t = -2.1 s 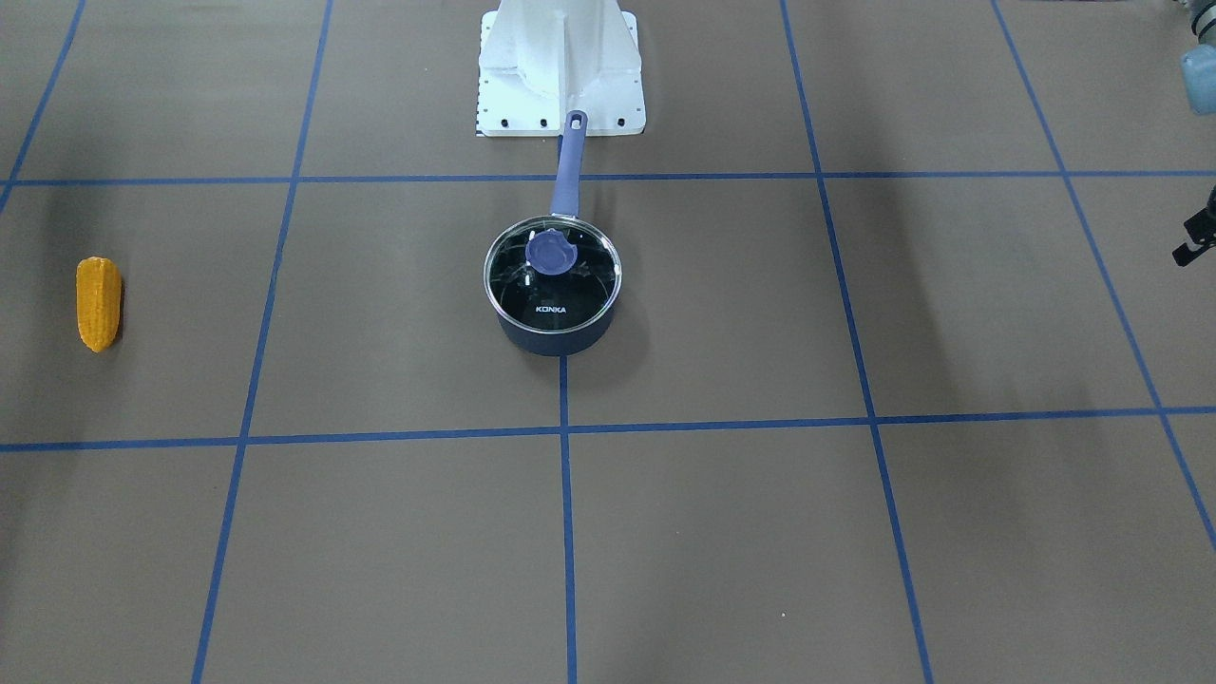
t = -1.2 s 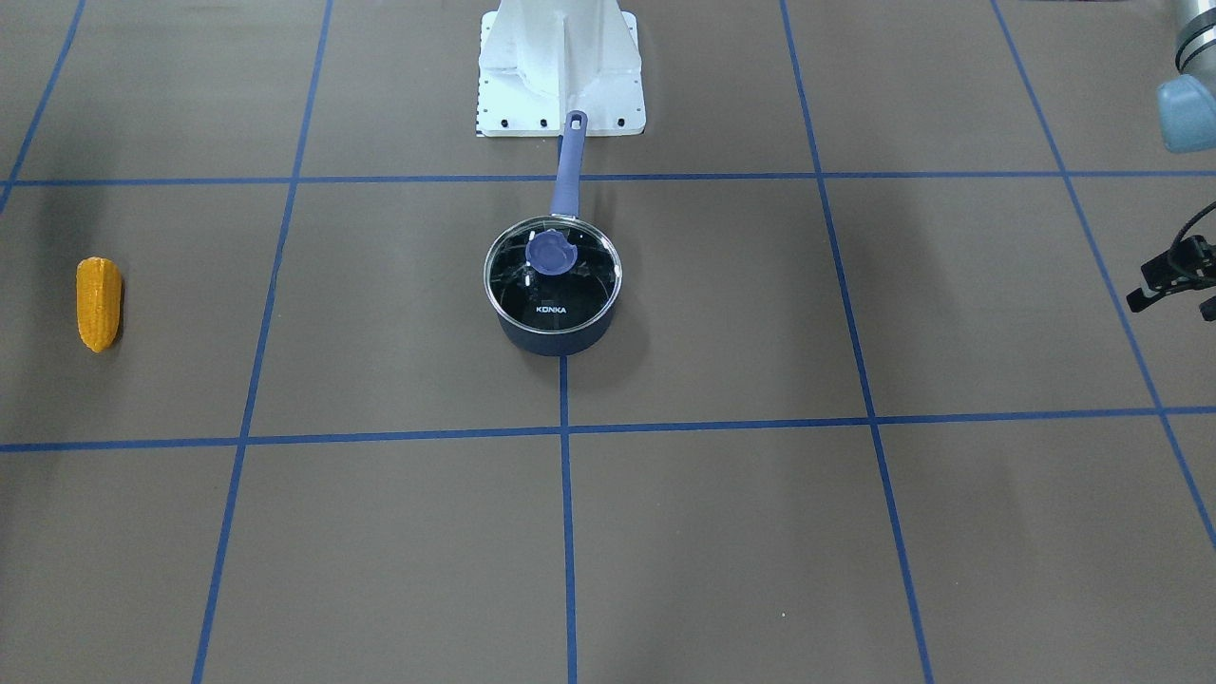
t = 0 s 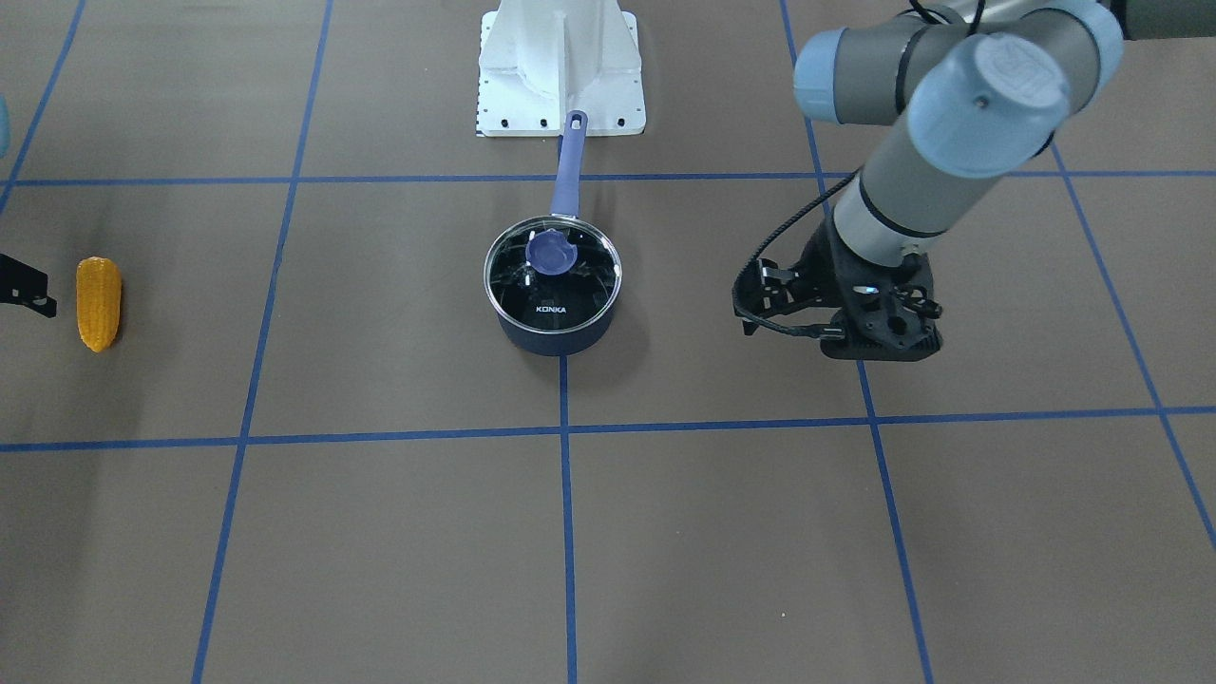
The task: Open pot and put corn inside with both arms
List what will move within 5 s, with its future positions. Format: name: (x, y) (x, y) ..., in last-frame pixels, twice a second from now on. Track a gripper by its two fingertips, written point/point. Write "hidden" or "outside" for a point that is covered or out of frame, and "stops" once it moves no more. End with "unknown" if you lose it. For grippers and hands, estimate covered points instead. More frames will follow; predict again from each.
yellow corn cob: (99, 304) (99, 304) (99, 304) (99, 304) (100, 305) (118, 314) (149, 327) (184, 335) (206, 337) (216, 335) (228, 332)
robot's left gripper: (831, 332)/(751, 328) (724, 297)/(644, 296) (702, 287)/(622, 286) (701, 287)/(620, 285) (701, 287)/(621, 285) (696, 285)/(616, 283) (639, 259)/(563, 253) (593, 248)/(521, 239) (584, 261)/(514, 252) (580, 263)/(515, 254) (572, 260)/(523, 253)
robot's right gripper: (52, 312)/outside (92, 298)/(18, 315) (118, 289)/(49, 307) (112, 287)/(67, 300) (109, 289)/(80, 298) (127, 290)/(99, 300) (168, 307)/(140, 319) (207, 314)/(177, 325) (227, 313)/(198, 324) (230, 313)/(200, 324) (246, 310)/(217, 320)

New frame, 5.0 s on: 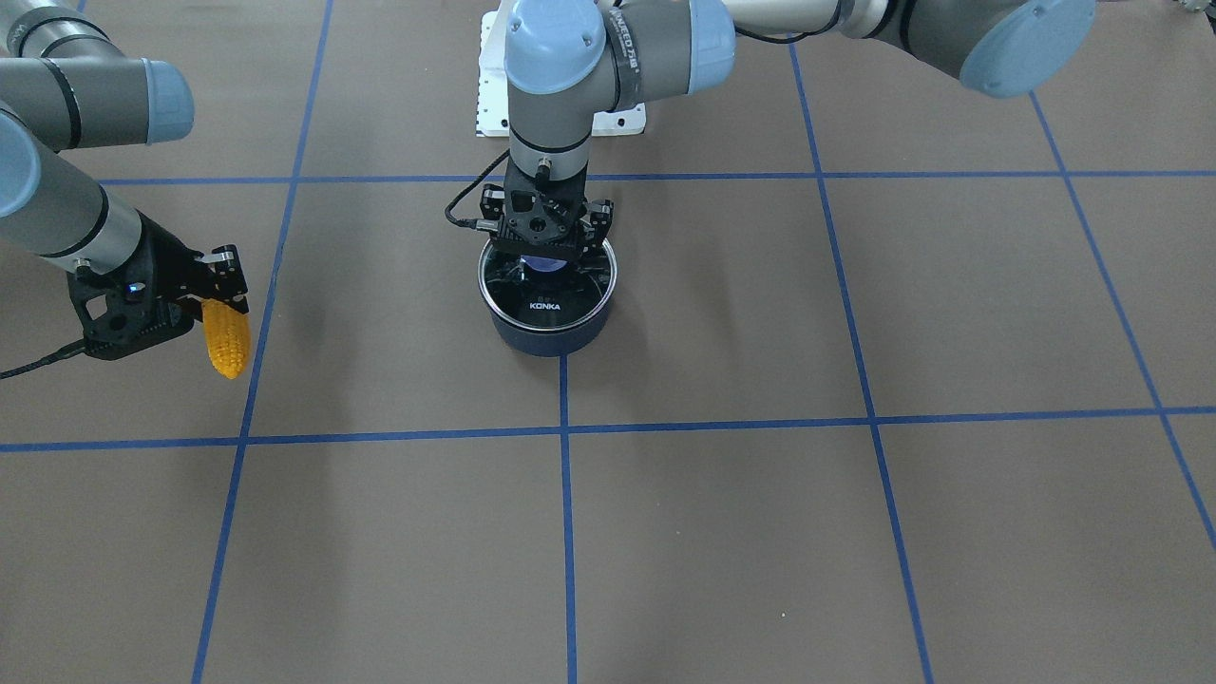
yellow corn cob: (226, 332) (303, 317) (376, 304) (444, 300) (512, 296) (557, 292) (545, 288) (533, 284) stops
glass lid with blue knob: (547, 277) (567, 280) (611, 289) (704, 311) (796, 334) (875, 346) (920, 334) (965, 322) (970, 326) stops
robot's left gripper: (571, 260)/(523, 253) (575, 256)/(525, 248) (631, 272)/(580, 264) (709, 307)/(656, 297) (794, 328)/(741, 315) (931, 340)/(878, 323) (992, 330)/(942, 312) (1008, 315)/(962, 298) (1012, 322)/(967, 305) (1025, 323)/(960, 299) (1091, 329)/(1020, 307)
robot's right gripper: (245, 310)/(216, 320) (291, 303)/(263, 314) (407, 271)/(379, 281) (506, 224)/(480, 236) (538, 203)/(506, 221) (545, 197)/(484, 232) (526, 218)/(461, 252) (493, 257)/(424, 287) (457, 285)/(385, 311) (423, 301)/(349, 323) (297, 342)/(217, 355)

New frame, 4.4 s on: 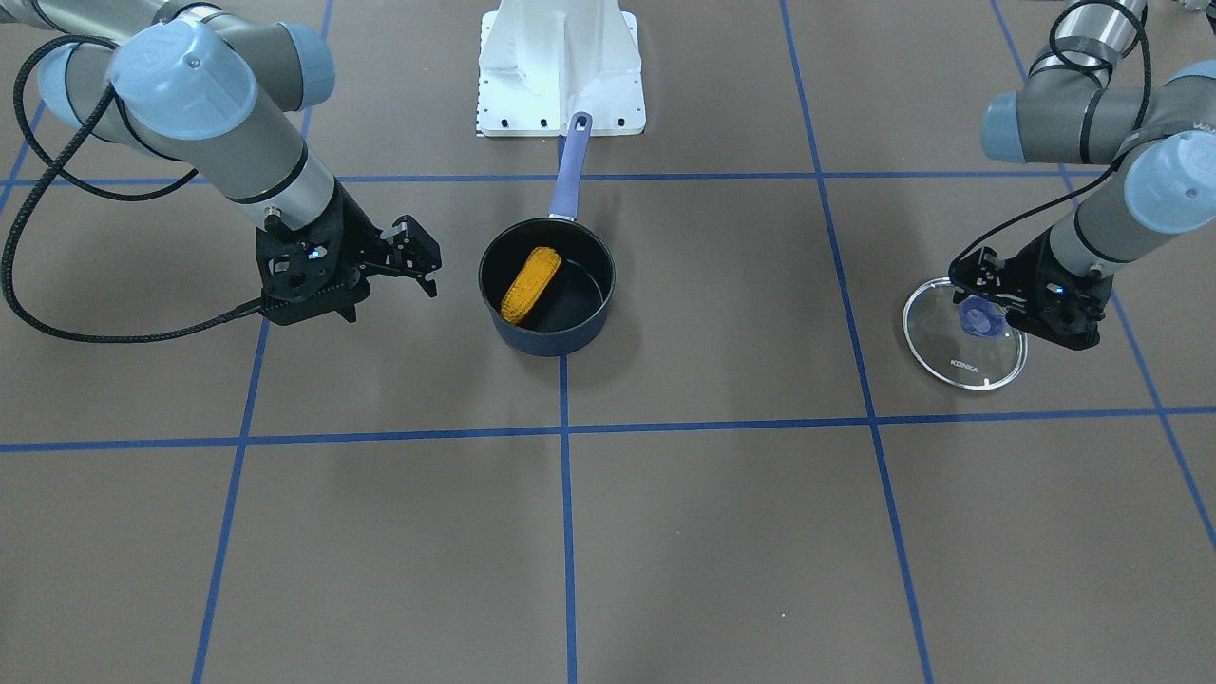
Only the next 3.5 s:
robot's left gripper: (1024, 323)/(960, 299) (1075, 328)/(1005, 305) (1212, 332)/(1136, 312) outside/(1203, 309) outside/(1214, 308) stops
robot's right gripper: (431, 297)/(357, 320) (315, 338)/(237, 351) (166, 362)/(79, 369) (51, 344)/outside outside outside outside outside

